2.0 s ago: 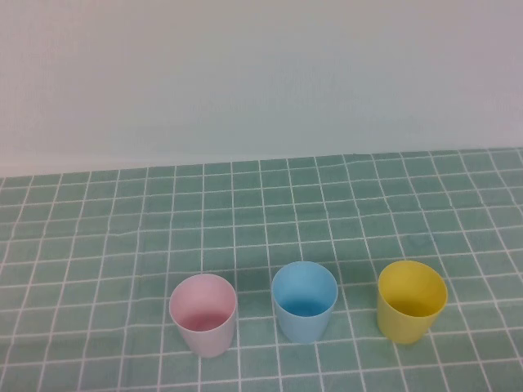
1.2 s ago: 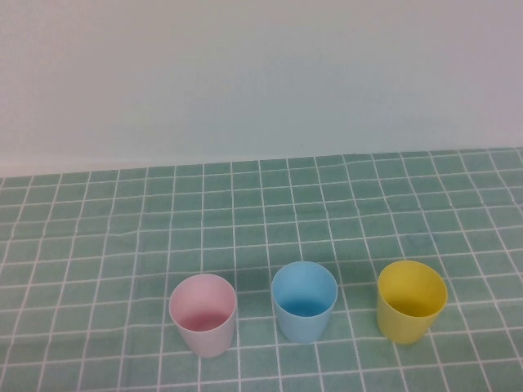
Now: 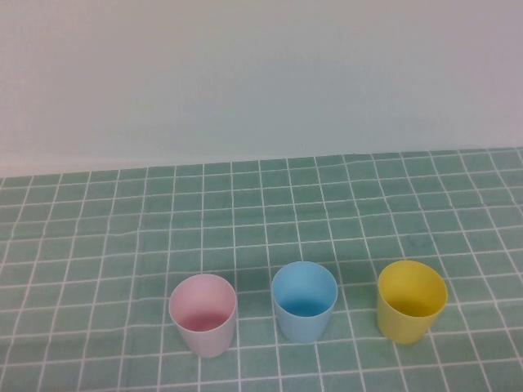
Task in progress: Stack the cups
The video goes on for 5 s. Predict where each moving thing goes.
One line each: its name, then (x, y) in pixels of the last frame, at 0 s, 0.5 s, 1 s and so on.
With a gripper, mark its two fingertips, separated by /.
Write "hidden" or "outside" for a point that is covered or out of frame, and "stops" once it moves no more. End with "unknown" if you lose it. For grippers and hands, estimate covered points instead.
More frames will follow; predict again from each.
pink cup: (203, 315) (203, 315) (203, 315) (203, 315) (203, 315) (203, 315) (203, 308) (202, 271) (229, 254) (296, 267) (299, 276)
robot's left gripper: outside outside outside outside outside (113, 277)/(146, 273) (157, 280)/(188, 283) (176, 300)/(176, 300) (237, 201)/(237, 201) (271, 235)/(271, 235) (272, 244)/(281, 248)

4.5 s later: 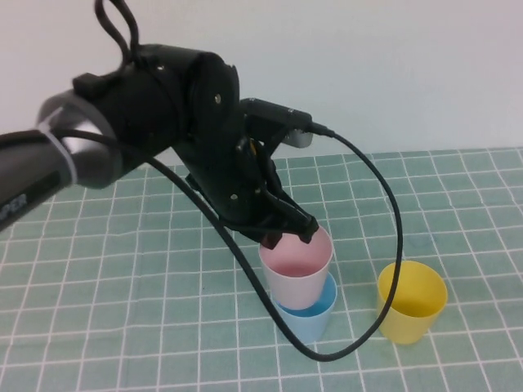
pink cup: (296, 267) (299, 276) (302, 286) (305, 293) stops
yellow cup: (411, 301) (411, 301) (411, 301) (411, 301) (411, 301) (411, 301) (371, 264) (332, 227) (312, 256) (306, 285) (306, 285)
robot's left gripper: (271, 235)/(271, 235) (272, 244)/(281, 248) (209, 177)/(209, 177) (87, 234)/(87, 234) (55, 270)/(55, 270) (53, 271)/(53, 271) (53, 272)/(53, 272) (53, 272)/(53, 272) outside outside outside
robot's right gripper: outside outside outside outside (434, 265)/(455, 251) (426, 281)/(447, 267) (432, 276)/(434, 275) (360, 178)/(362, 177) (327, 228)/(328, 227) (321, 240)/(331, 230) (346, 161)/(348, 160)

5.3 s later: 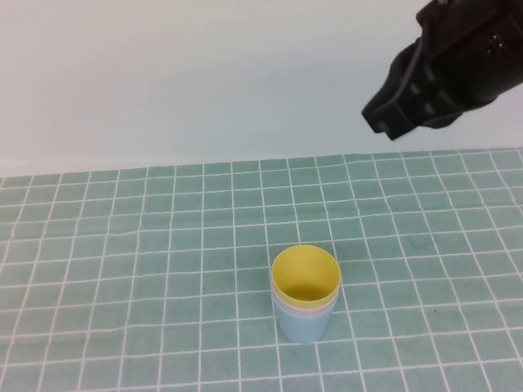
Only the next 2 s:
robot's right gripper: (372, 119)/(372, 119) (457, 47)/(457, 47) outside outside outside

